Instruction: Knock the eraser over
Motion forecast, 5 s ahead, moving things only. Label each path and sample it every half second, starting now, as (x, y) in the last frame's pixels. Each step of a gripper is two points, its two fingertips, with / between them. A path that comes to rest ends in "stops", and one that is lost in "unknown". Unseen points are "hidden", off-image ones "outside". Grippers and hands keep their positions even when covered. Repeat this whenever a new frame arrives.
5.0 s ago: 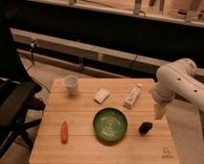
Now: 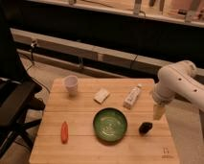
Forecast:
robot's right gripper: (157, 116)/(153, 94) (156, 116)/(152, 94) (154, 109)/(152, 97) (153, 104)/(152, 103) (152, 105)/(152, 104) (151, 107)/(151, 106) (151, 109)/(151, 107) (151, 110)/(151, 108) (151, 111)/(151, 110) (151, 113)/(150, 111) (150, 114)/(150, 112)

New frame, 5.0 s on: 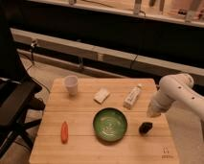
robot's right gripper: (150, 114)/(150, 112) (150, 115)/(150, 114) (150, 116)/(149, 114) (149, 116)/(149, 115) (149, 117)/(149, 115) (149, 117)/(148, 116) stops

